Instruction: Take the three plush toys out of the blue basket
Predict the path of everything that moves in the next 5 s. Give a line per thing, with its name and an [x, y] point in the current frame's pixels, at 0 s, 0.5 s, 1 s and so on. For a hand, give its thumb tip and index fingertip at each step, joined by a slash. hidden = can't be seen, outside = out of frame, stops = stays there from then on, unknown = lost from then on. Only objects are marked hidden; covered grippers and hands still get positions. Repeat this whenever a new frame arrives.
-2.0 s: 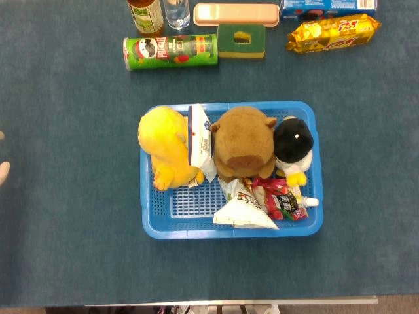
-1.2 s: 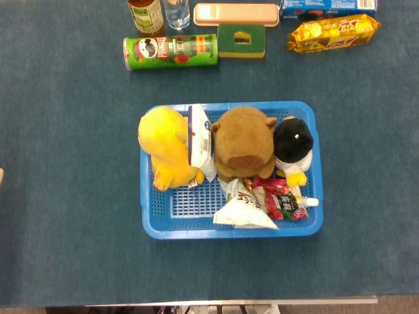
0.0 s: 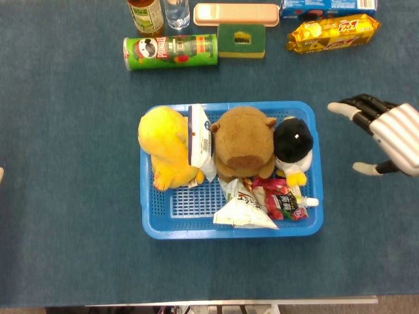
black and white plush toy: [293, 149] [293, 149] [293, 149] [293, 149] [293, 150] [294, 152] [297, 153] [306, 146] [340, 145] [394, 160] [373, 170]
left robot hand: [1, 170]/[0, 140] [1, 171]/[0, 140] [0, 172]/[0, 141] outside outside outside outside outside [6, 172]/[3, 144] [14, 169]/[11, 143] [18, 168]/[15, 143]
right robot hand: [355, 166]/[329, 107] [341, 162]/[313, 103] [328, 167]/[296, 111] [318, 169]/[283, 115] [310, 169]/[276, 119] [302, 165]/[276, 122] [305, 163]/[289, 128] [315, 157]/[299, 119] [351, 158]/[338, 115] [399, 177]/[393, 129] [413, 183]/[402, 115]

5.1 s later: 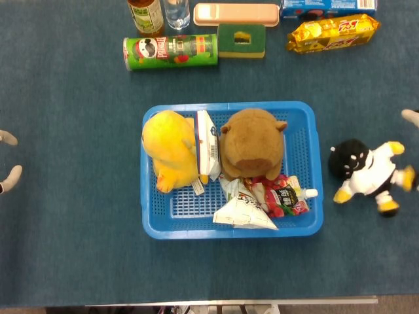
brown capybara plush toy: [252, 144] [252, 144] [252, 144] [252, 144] [252, 144] [255, 143] [260, 143] [281, 126] [361, 114] [408, 121] [418, 82]
yellow plush toy: [172, 150] [172, 150] [172, 150] [172, 150] [172, 150] [174, 151] [177, 152] [180, 154] stops
white packet with blue print: [208, 145] [208, 145] [208, 145] [208, 145] [208, 145] [210, 145] [213, 145] [223, 146] [250, 154] stops
left robot hand: [19, 168]/[16, 143] [18, 170]/[14, 144] [13, 173]/[9, 148] [12, 176]/[8, 151] [9, 178]/[4, 153] [8, 179]/[3, 154] [10, 178]/[6, 154] [16, 173]/[12, 148] [26, 170]/[23, 144] [32, 167]/[29, 142] [34, 166]/[32, 138]
right robot hand: [415, 183]/[403, 113] [362, 178]/[333, 109] [305, 174]/[268, 113] [284, 170]/[248, 109] [277, 167]/[241, 106] [275, 161]/[244, 102] [279, 155]/[255, 108] [308, 147]/[282, 96] [384, 146]/[363, 89] outside outside

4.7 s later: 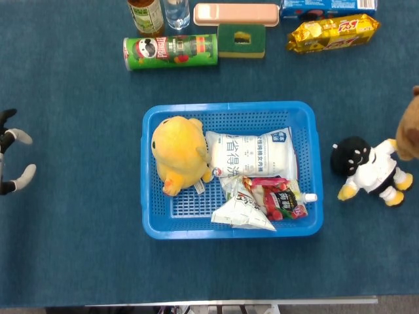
brown capybara plush toy: [418, 123] [418, 46] hidden hidden hidden hidden hidden hidden hidden hidden hidden
yellow plush toy: [180, 154] [180, 154] [180, 154] [180, 154] [183, 153] [187, 152] [183, 154] [183, 156] [181, 168] [136, 130] [87, 118]
left robot hand: [33, 167]/[31, 141] [35, 166]/[33, 136] [68, 170]/[72, 124] [105, 176]/[119, 121] [142, 177]/[169, 127] [164, 167]/[196, 118] [166, 170]/[201, 122] [168, 170]/[201, 130] [168, 176]/[190, 140] [123, 151]/[135, 108] [77, 142]/[80, 95]

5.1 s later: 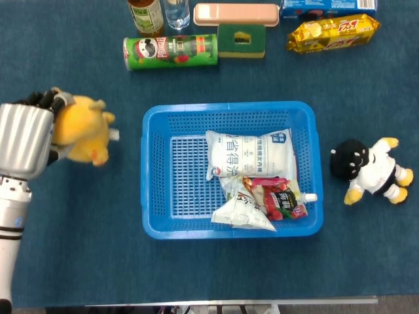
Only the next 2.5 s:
yellow plush toy: [80, 128] [70, 136] [74, 118] [83, 111] [92, 103] [100, 97]
left robot hand: [71, 147]/[73, 101] [64, 162]/[60, 89] [58, 135]/[53, 99] [45, 145]/[39, 112] [32, 156]/[25, 125] [22, 164]/[14, 135]

